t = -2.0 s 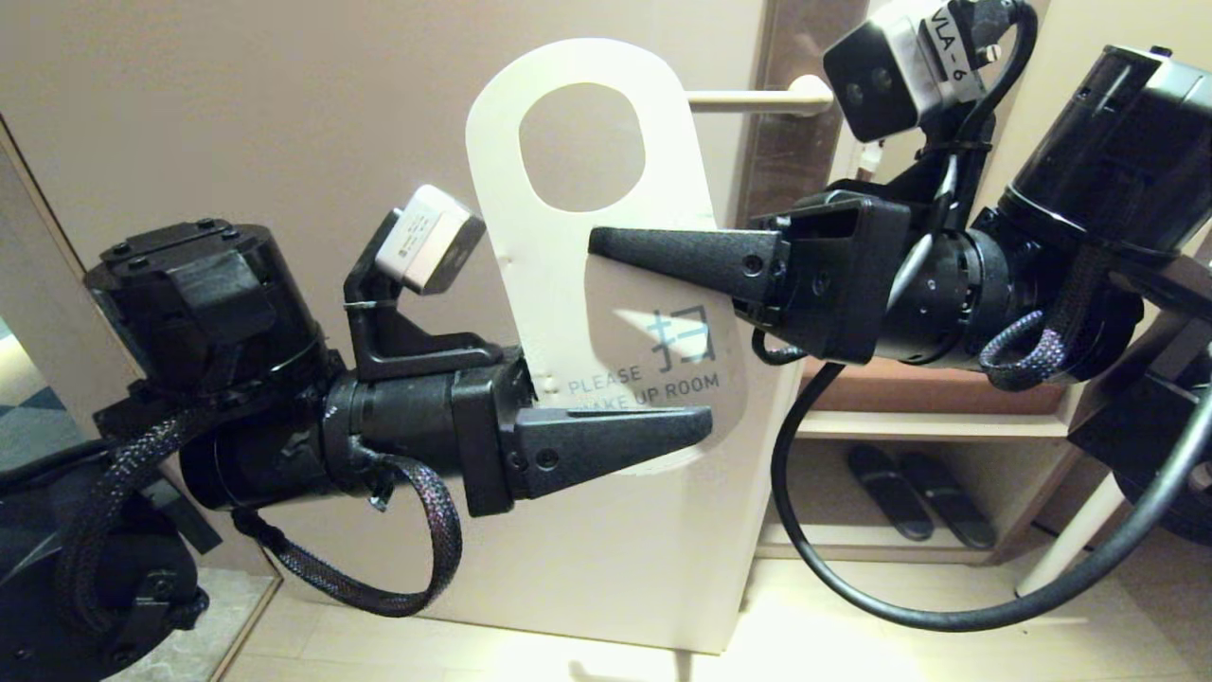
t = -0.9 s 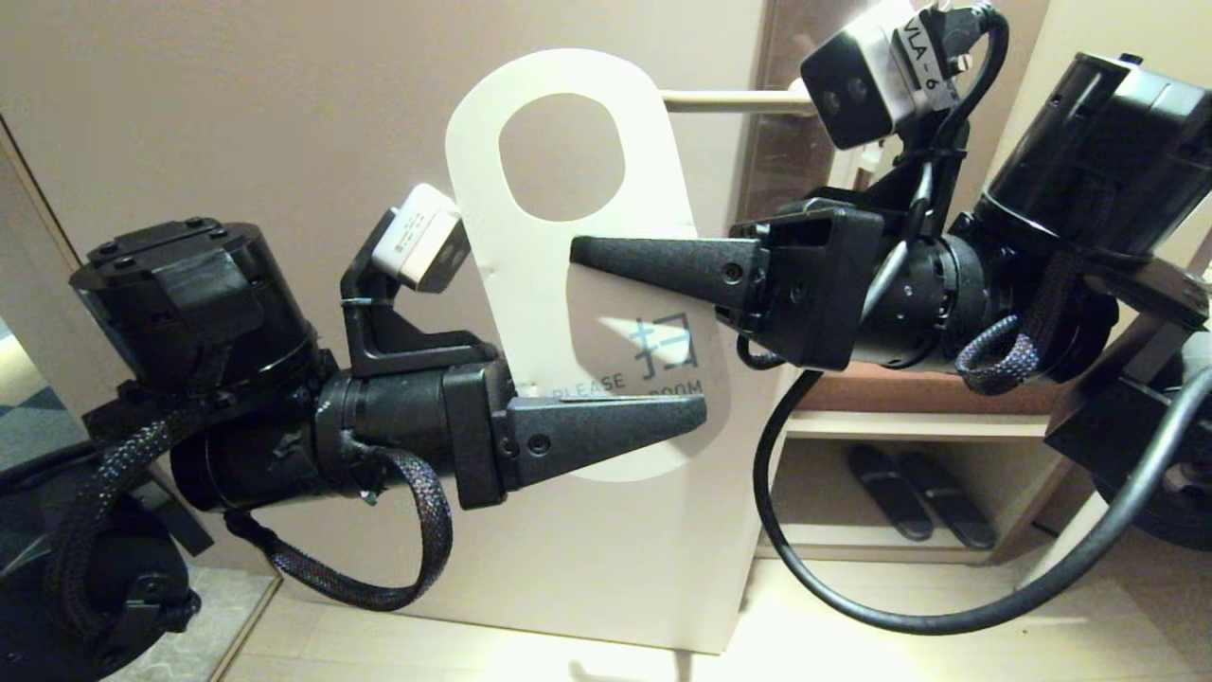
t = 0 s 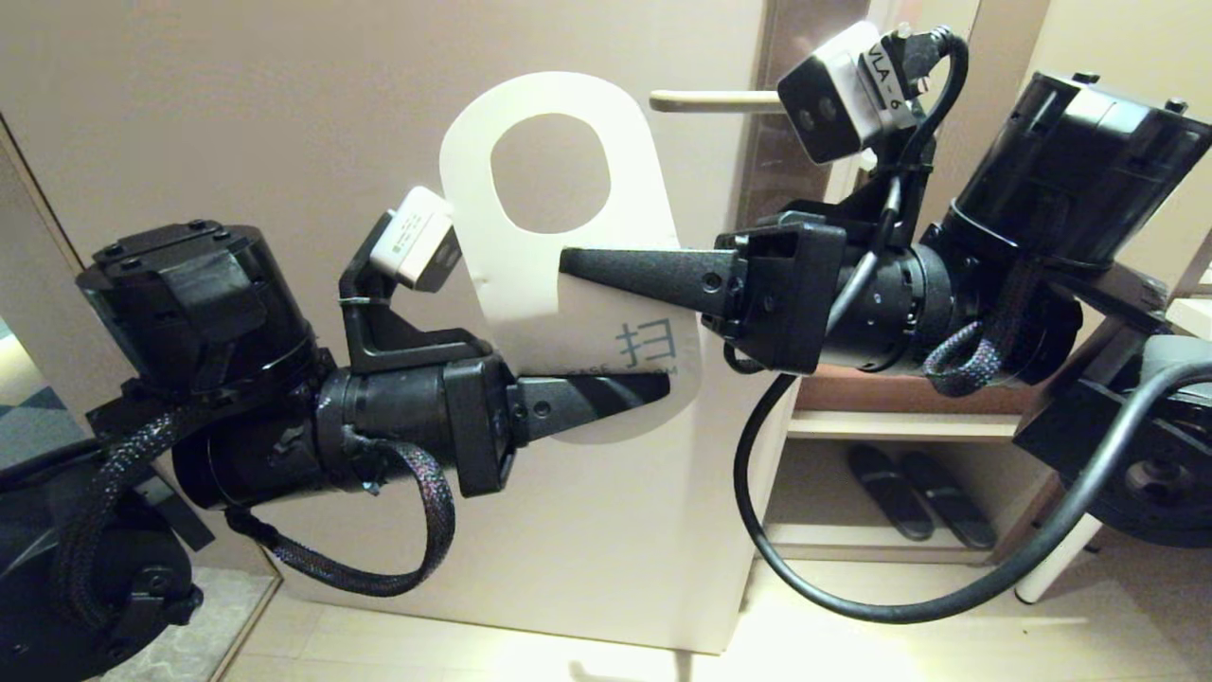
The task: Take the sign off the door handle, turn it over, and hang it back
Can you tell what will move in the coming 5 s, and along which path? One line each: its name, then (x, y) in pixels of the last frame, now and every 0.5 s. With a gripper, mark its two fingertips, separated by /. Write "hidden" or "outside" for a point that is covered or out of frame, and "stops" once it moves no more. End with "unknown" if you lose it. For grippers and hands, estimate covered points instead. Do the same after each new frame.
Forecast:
double-sided door hanger sign: (570, 260) (570, 256) (571, 261) (573, 269) (570, 276) (542, 282) (462, 258) (360, 259) (277, 284) (229, 309) (229, 280)
robot's left gripper: (651, 382)/(655, 385) (644, 375)/(648, 377) (642, 370)/(644, 371) (641, 368)/(642, 369) (640, 374)/(641, 374) (614, 381)/(615, 382) (547, 362)/(548, 363) (461, 358)/(463, 360) (376, 365)/(378, 366) (318, 379)/(321, 381) (287, 343)/(290, 344)
robot's right gripper: (551, 255)/(552, 254) (548, 262)/(549, 261) (548, 268)/(549, 268) (546, 272)/(548, 271) (537, 277)/(556, 268) (589, 304)/(609, 281) (620, 295)/(648, 265) (639, 260)/(680, 240) (734, 241)/(736, 240) (875, 252)/(876, 251) (953, 286)/(955, 286)

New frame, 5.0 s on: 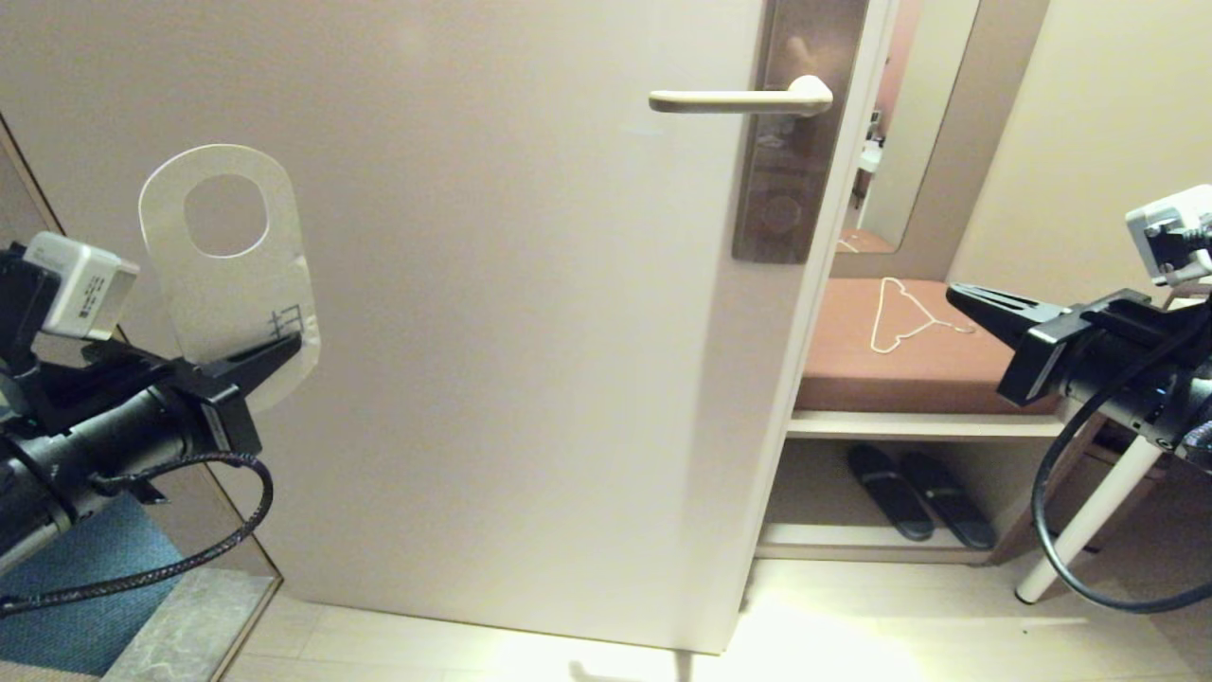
double-sided door hanger sign: (229, 280) (250, 239) (235, 235) (221, 231) (210, 235) (205, 182) (320, 156) (444, 133) (548, 119) (602, 130) (626, 137)
robot's left gripper: (287, 343)/(290, 344) (302, 300)/(306, 301) (289, 302)/(292, 303) (279, 300)/(282, 301) (273, 304)/(277, 305) (270, 260)/(274, 261) (333, 189)/(337, 190) (459, 187)/(463, 188) (557, 214)/(561, 215) (598, 213)/(601, 214) (618, 210)/(622, 211)
robot's right gripper: (953, 286)/(955, 286) (1012, 334)/(1014, 333) (1147, 507)/(1150, 507) outside outside outside stops

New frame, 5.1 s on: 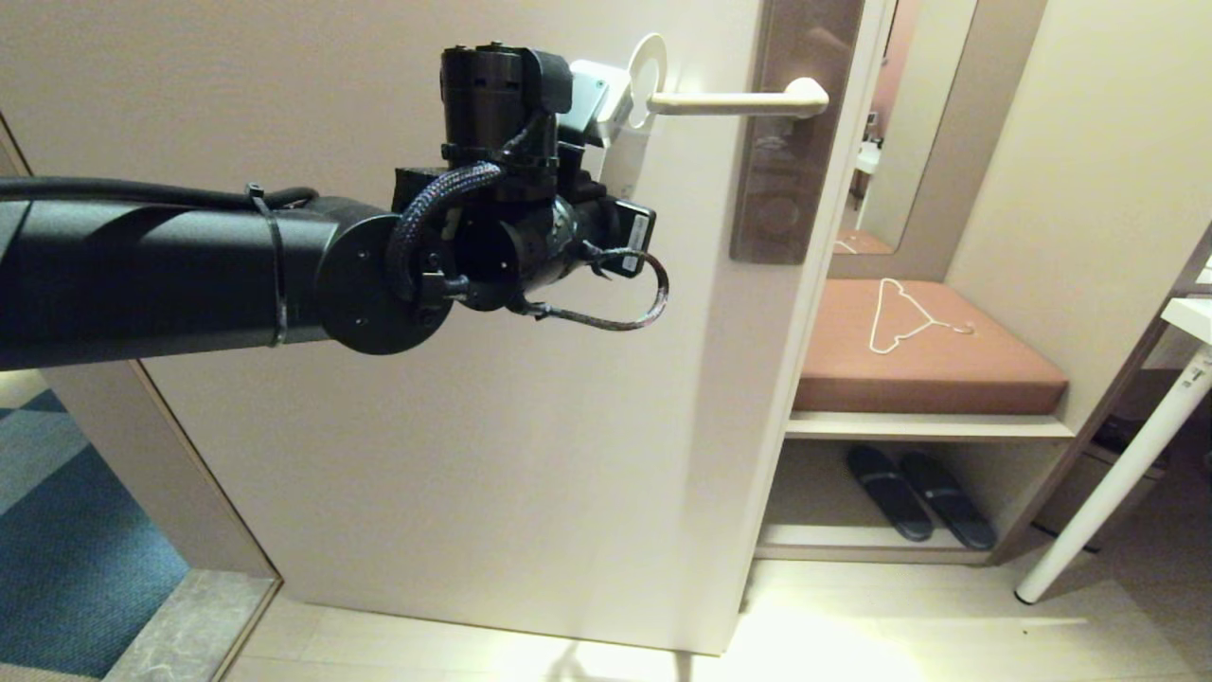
double-sided door hanger sign: (629, 138) (680, 149) (732, 160) (741, 165) (744, 169) stops
robot's left gripper: (621, 212)/(624, 213) (658, 216)/(660, 217) (710, 237)/(713, 238) (735, 246)/(738, 247) (726, 245)/(748, 253) (705, 222)/(778, 250) (695, 192)/(797, 229) (674, 210)/(786, 253) (720, 213)/(723, 214) (689, 209)/(691, 209) (722, 177)/(724, 178)

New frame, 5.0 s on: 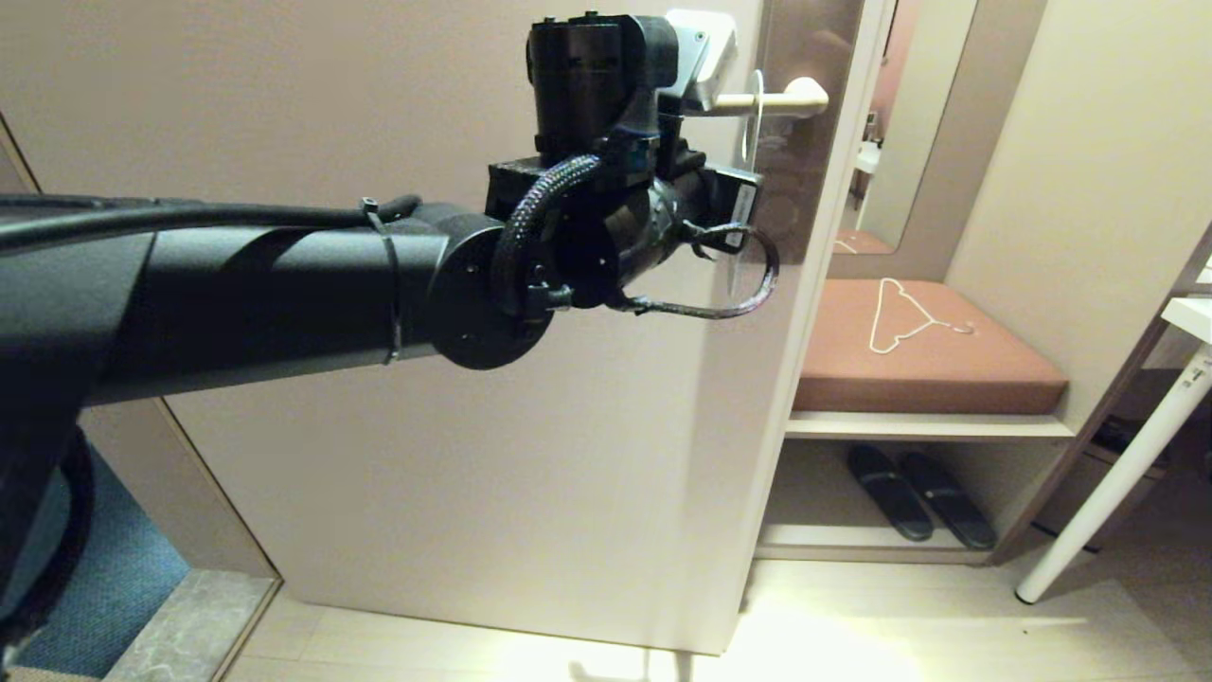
double-sided door hanger sign: (746, 174) (765, 174) (795, 172) stops
robot's left gripper: (722, 177)/(724, 178) (756, 205)/(758, 205) (804, 209)/(806, 210) (830, 199)/(833, 200) (789, 210)/(791, 211) (794, 208)/(796, 209) (762, 213)/(764, 214) (549, 317)/(551, 318) (310, 435)/(313, 436) (91, 618)/(94, 618) outside

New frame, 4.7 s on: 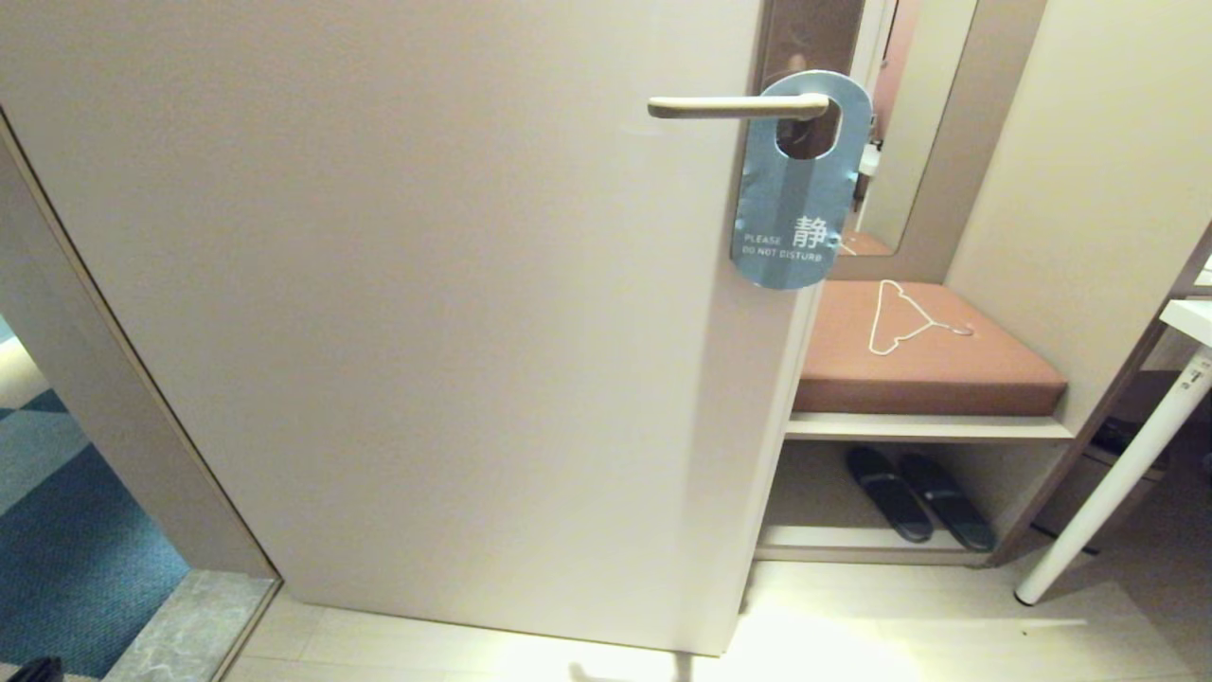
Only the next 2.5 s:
robot's left gripper: (38, 675)/(41, 676) outside outside stops

